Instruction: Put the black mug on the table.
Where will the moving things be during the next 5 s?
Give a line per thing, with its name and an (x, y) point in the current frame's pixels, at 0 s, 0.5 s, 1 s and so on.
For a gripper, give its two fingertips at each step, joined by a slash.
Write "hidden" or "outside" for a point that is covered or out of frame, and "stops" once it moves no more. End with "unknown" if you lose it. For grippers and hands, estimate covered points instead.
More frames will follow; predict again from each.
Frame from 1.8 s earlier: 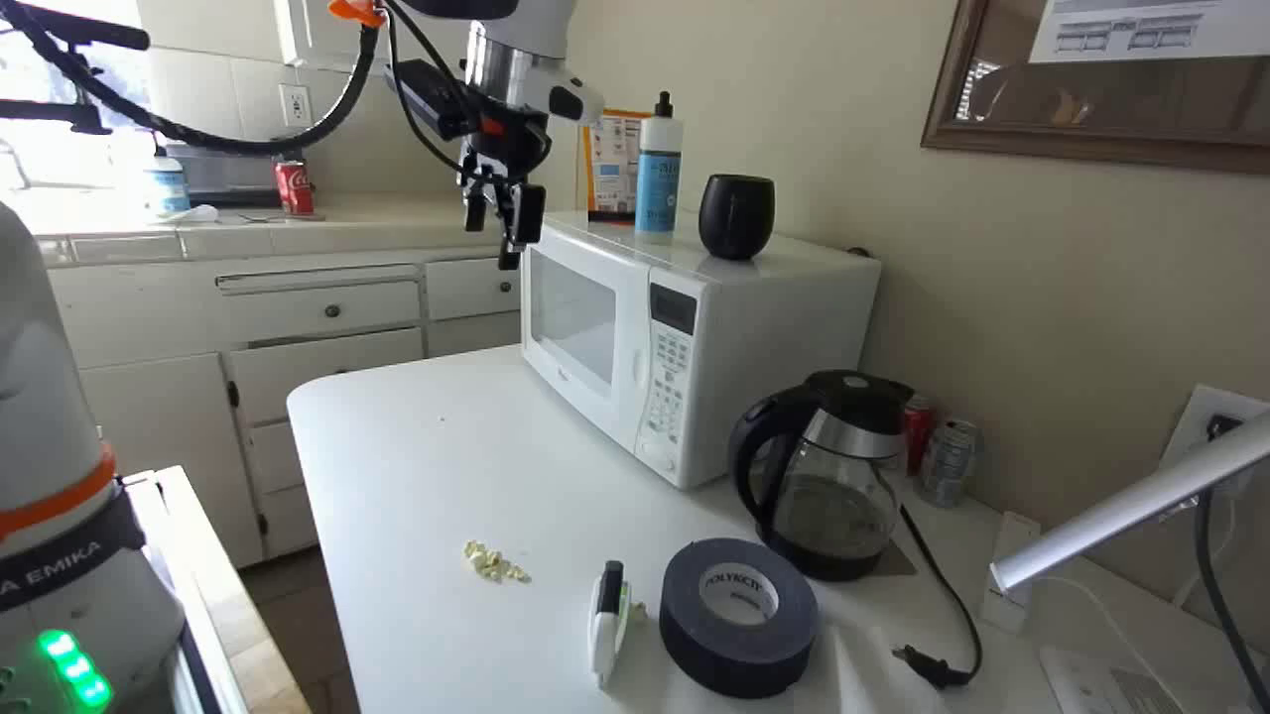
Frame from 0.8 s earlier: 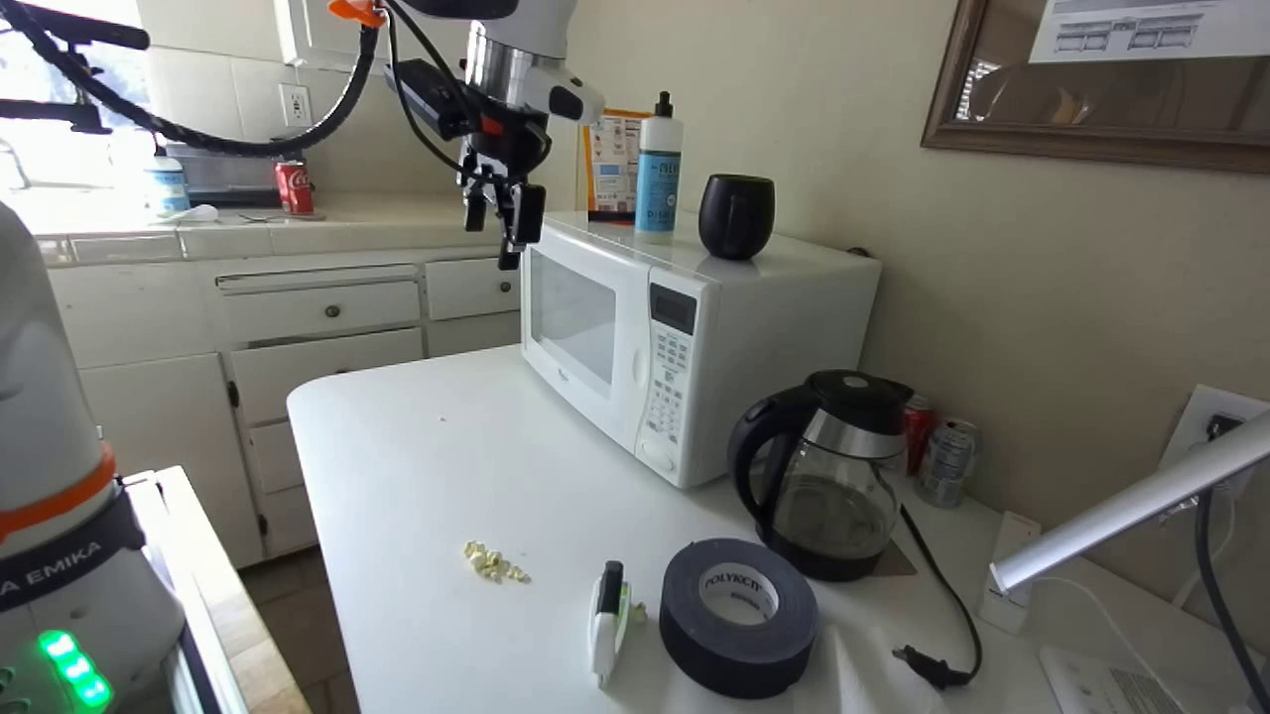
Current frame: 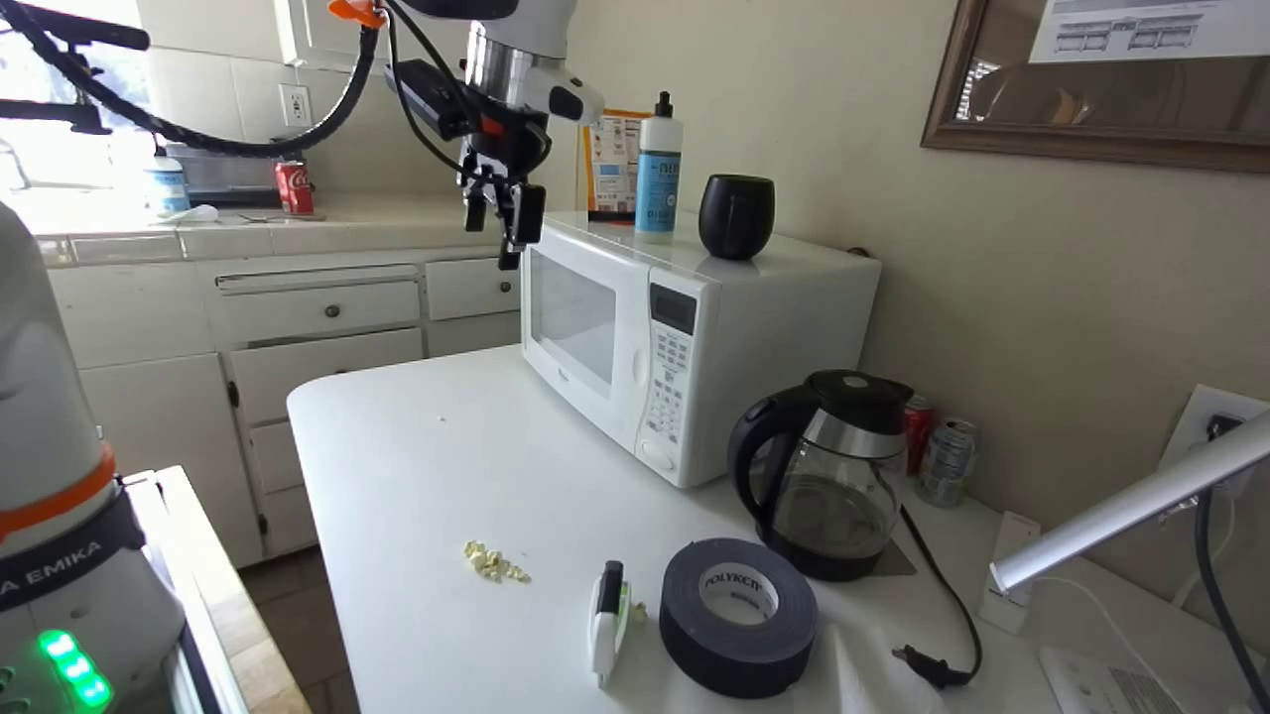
gripper: (508, 269)/(475, 234) (509, 269)/(476, 234) (573, 262)/(547, 227) (658, 284)/(641, 251) (714, 313)/(697, 265) (729, 318)/(709, 268) (738, 353)/(715, 302) (721, 295)/(672, 258) (740, 158)/(667, 147) (746, 159)/(671, 149) (767, 158)/(689, 146)

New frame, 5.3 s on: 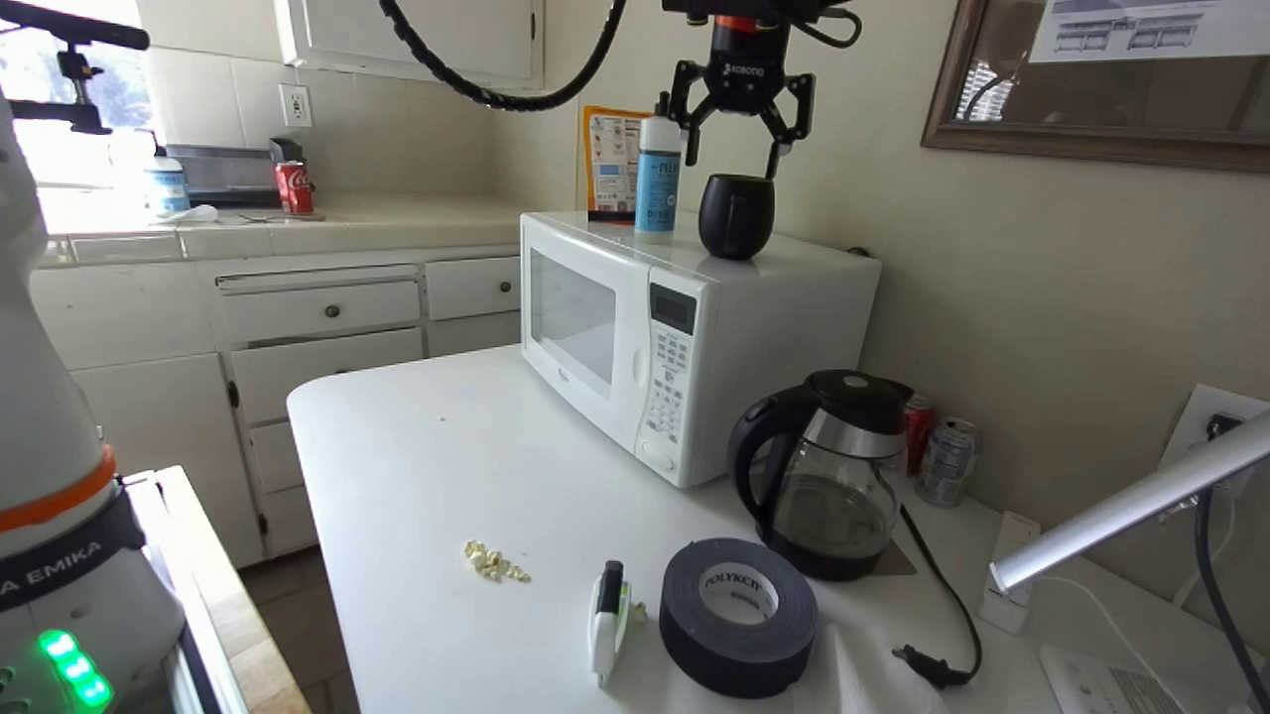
black mug: (736, 216) (736, 216) (736, 216) (736, 216) (737, 216) (738, 215) (740, 213) (746, 209) (742, 199) (712, 170) (630, 210)
gripper: (769, 179)/(695, 167) (785, 198)/(716, 189) (765, 199)/(712, 192) (759, 206)/(714, 200) (757, 210)/(724, 205) (747, 208)/(731, 206) (752, 201)/(736, 200) (763, 195)/(746, 193) (758, 180)/(741, 179) (727, 150)/(708, 149) (651, 191)/(632, 189)

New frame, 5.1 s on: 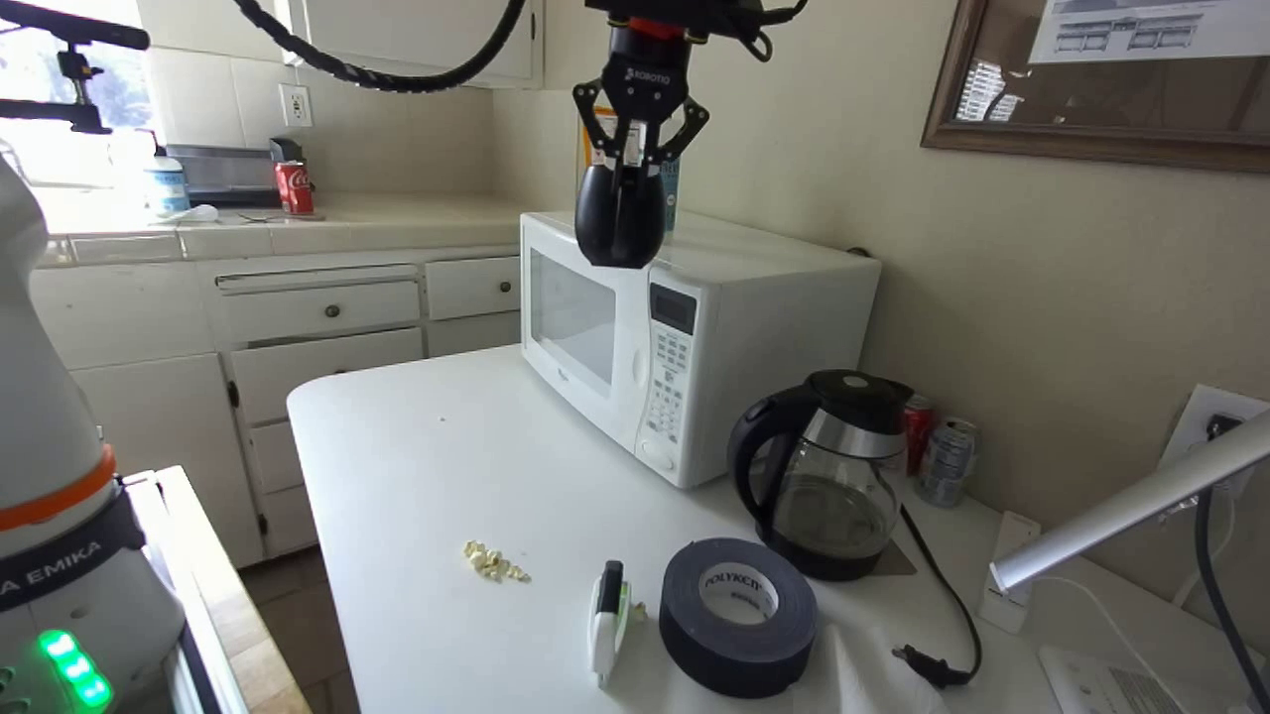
black mug: (619, 216) (531, 265) (500, 281) (500, 305) (464, 345) (424, 359) (407, 364) (409, 348) (402, 340) (386, 347) (374, 353)
gripper: (638, 199)/(619, 196) (552, 246)/(534, 243) (523, 259)/(505, 256) (522, 291)/(505, 290) (490, 334)/(476, 336) (439, 346)/(426, 348) (428, 345)/(417, 348) (428, 325)/(416, 327) (424, 325)/(411, 327) (407, 339)/(395, 341) (398, 346)/(387, 348)

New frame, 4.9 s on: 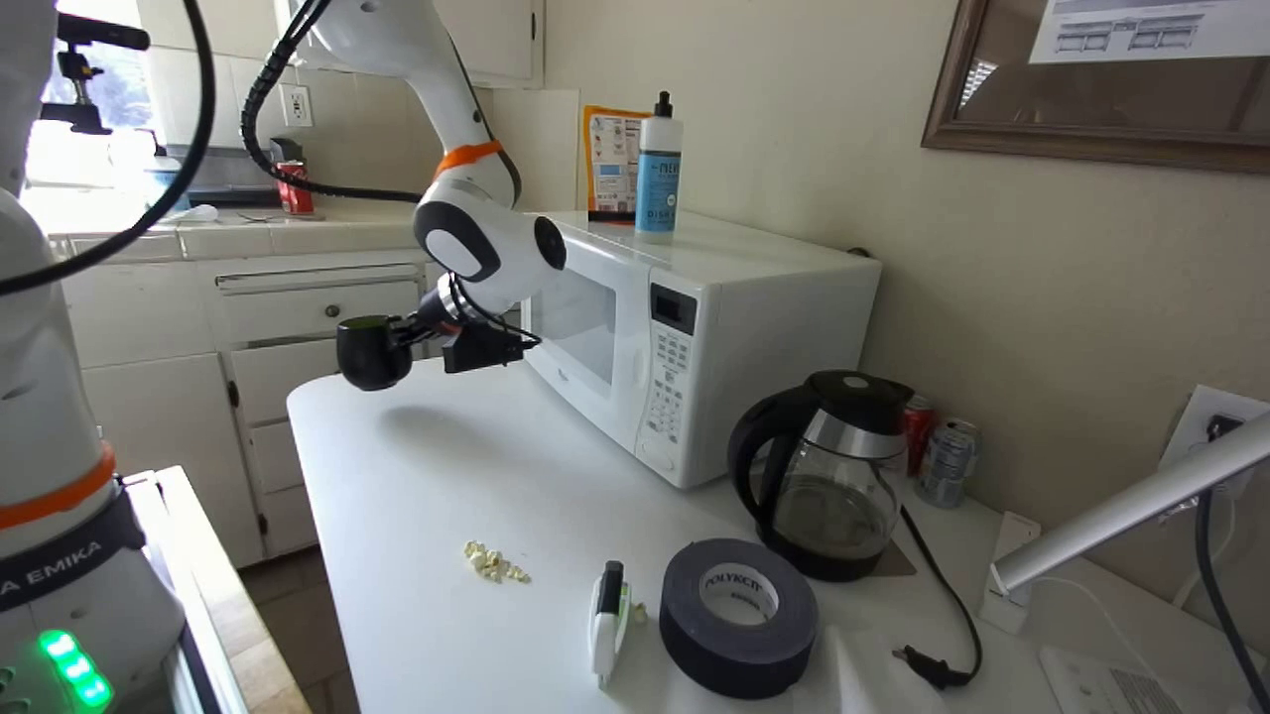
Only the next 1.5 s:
black mug: (373, 351) (383, 364) (387, 369) (389, 373)
gripper: (398, 345)/(386, 347) (408, 357)/(397, 359) (414, 363)/(404, 365) (424, 355)/(400, 360)

